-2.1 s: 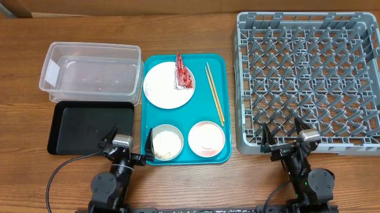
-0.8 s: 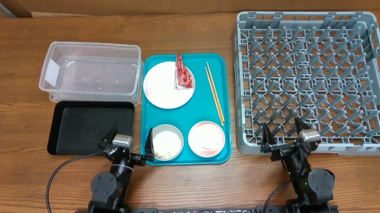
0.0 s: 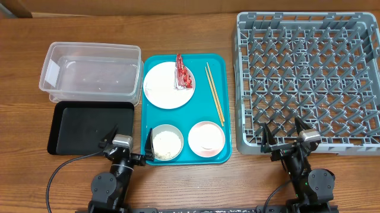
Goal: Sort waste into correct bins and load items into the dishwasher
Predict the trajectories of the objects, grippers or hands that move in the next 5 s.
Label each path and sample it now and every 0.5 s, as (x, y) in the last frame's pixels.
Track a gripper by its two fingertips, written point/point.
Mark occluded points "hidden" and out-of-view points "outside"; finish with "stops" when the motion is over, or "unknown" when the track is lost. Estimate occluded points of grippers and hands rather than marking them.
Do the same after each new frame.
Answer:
white cup: (208, 137) (208, 137) (208, 137) (208, 137) (206, 127) (204, 118) (203, 111) (205, 114) (206, 116) (209, 118) (217, 119)
robot's left gripper: (120, 124)/(151, 129) (133, 124)/(157, 130) (126, 128)/(156, 130) (148, 121)/(173, 123) (186, 129)/(206, 137) (195, 133)/(196, 133) (196, 108)/(196, 108) (206, 117)/(206, 117) (206, 117)/(206, 117) (207, 118)/(207, 118) (209, 119)/(210, 121)
robot's right gripper: (264, 124)/(294, 117) (254, 132)/(276, 122) (266, 132)/(294, 128) (258, 121)/(284, 119) (257, 123)/(283, 120) (257, 125)/(283, 123) (252, 125)/(273, 118) (232, 134)/(240, 118) (212, 136)/(219, 122) (213, 134)/(224, 118) (212, 132)/(219, 118)

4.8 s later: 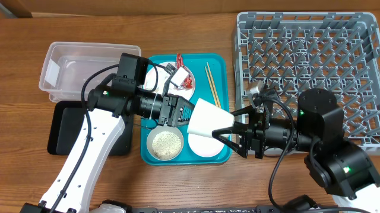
white cup: (210, 119) (225, 120) (270, 124) (261, 129) stops
grey bowl: (166, 142) (166, 142) (166, 142) (166, 142) (166, 142) (162, 138) (150, 130) (136, 121) (122, 113) (120, 114) (118, 115)
white rice: (166, 144) (166, 144) (166, 144) (166, 144) (166, 144) (163, 140) (147, 137) (129, 134) (110, 131) stops
robot's left gripper: (208, 118)/(208, 118) (197, 119)/(209, 123) (180, 118)/(197, 120) (176, 123)/(194, 124) (170, 133)/(188, 133) (177, 135)/(180, 135) (175, 134)/(175, 134) (138, 114)/(138, 114) (118, 104)/(118, 104) (115, 105)/(115, 105) (125, 111)/(126, 111)
robot's right gripper: (213, 133)/(221, 119) (224, 133)/(237, 123) (267, 132)/(287, 137) (251, 130)/(283, 137) (253, 90)/(286, 99) (252, 104)/(287, 110) (252, 105)/(287, 111) (252, 106)/(287, 112) stops

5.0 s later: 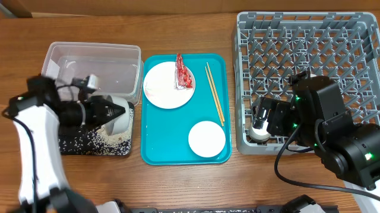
grey bowl: (118, 115) (142, 128) (157, 136) stops
red wrapper: (183, 73) (183, 73) (183, 73) (183, 73) (183, 73) hidden hidden (123, 74) stops
robot's left gripper: (125, 111)/(126, 111) (166, 134)/(166, 134) (162, 129)/(178, 128) (166, 73)/(185, 72) (178, 80)/(183, 80) (179, 83)/(179, 83) (120, 69)/(127, 67) (157, 74)/(177, 76) (165, 92)/(165, 92) (132, 56)/(133, 56) (115, 80)/(130, 77)
robot's right gripper: (253, 108)/(288, 114) (252, 114)/(286, 119) (250, 113)/(285, 119) (250, 114)/(285, 119) (251, 115)/(285, 121) (252, 118)/(286, 123) stops

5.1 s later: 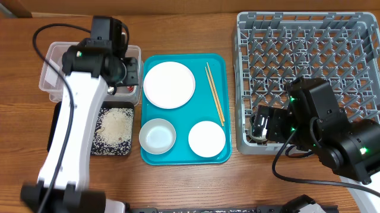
pink bowl: (207, 139) (207, 139) (207, 139) (207, 139) (207, 139) (207, 139) (207, 139) (207, 139) (207, 133) (209, 116) (228, 91)
robot's left gripper: (118, 78)/(137, 77) (101, 110)/(143, 114) (95, 97)/(138, 102) (115, 119)/(150, 130) (127, 127)/(158, 137) stops
robot's right gripper: (252, 119)/(287, 125) (252, 119)/(287, 125) (252, 119)/(287, 125) (252, 119)/(287, 125) (252, 119)/(287, 125) (252, 119)/(287, 125) (240, 107)/(272, 113) (204, 132)/(232, 126) (204, 132)/(221, 123) (218, 134)/(219, 134) (247, 89)/(247, 89)

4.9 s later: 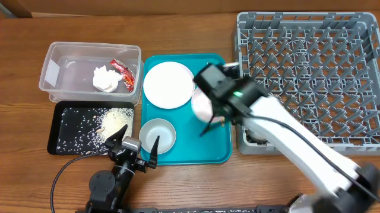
grey bowl: (157, 136) (157, 136) (157, 136) (157, 136) (157, 136) (157, 136) (157, 136) (173, 133) (241, 84) (339, 61) (361, 79)
pink bowl: (210, 104) (293, 55) (328, 67) (313, 72) hidden (284, 91) (284, 91) (284, 91) hidden (284, 91) (284, 91)
robot's right gripper: (232, 102)/(232, 102) (328, 71)/(328, 71) (333, 82)/(334, 82) (318, 84)/(318, 84) (293, 98)/(309, 101) (210, 93)/(232, 94) (174, 134)/(188, 132) (185, 141)/(186, 141) (257, 80)/(257, 80) (356, 79)/(356, 79) (368, 94)/(368, 94)

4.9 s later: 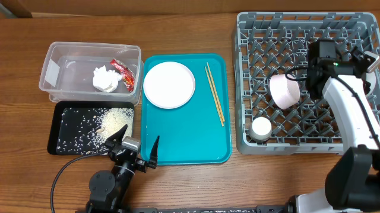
grey bowl: (364, 79) (350, 80) (325, 98) (319, 106) stops
wooden chopstick: (214, 96) (214, 96) (214, 96) (214, 96) (214, 96) (214, 98) (233, 68) (249, 63) (248, 89) stops
robot's right gripper: (369, 93)/(369, 93) (353, 95)/(354, 95) (310, 88)/(331, 94) (238, 91)/(253, 93) (209, 104)/(217, 102) (217, 109)/(217, 108) (214, 95)/(214, 95) (247, 78)/(254, 77) (209, 93)/(222, 90) (212, 97)/(223, 94) (214, 102)/(219, 101)

